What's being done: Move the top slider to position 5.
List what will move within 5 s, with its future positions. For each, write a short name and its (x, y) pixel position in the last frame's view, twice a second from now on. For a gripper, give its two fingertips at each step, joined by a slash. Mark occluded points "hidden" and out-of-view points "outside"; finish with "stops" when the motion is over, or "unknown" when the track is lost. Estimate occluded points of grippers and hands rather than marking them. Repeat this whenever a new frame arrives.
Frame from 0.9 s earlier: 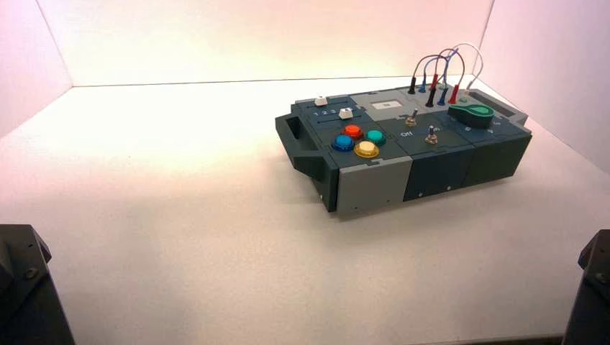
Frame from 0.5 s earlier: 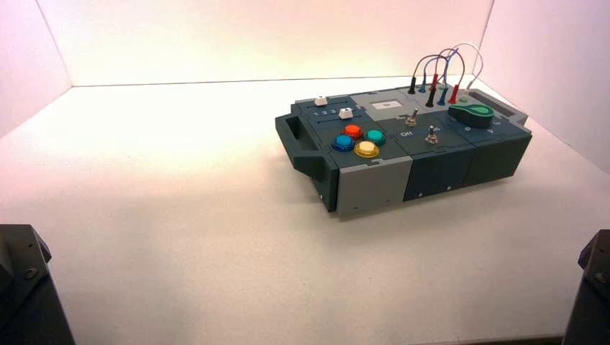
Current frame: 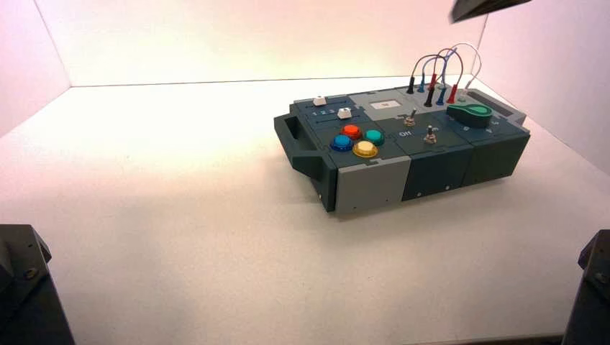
white slider knob: (320, 101) (320, 101) (320, 101) (320, 101) (320, 101) (320, 101) (322, 100) (326, 100) (333, 99) (339, 98) (341, 98)
robot's right gripper: outside (388, 34)/(388, 34) (330, 55)/(331, 55) (311, 80)/(311, 80) (303, 87)/(304, 87) (303, 96)/(303, 96) (313, 92)/(314, 92) (314, 99)/(314, 99) (322, 96)/(323, 96) (332, 93)/(332, 93) (335, 95)/(335, 95)

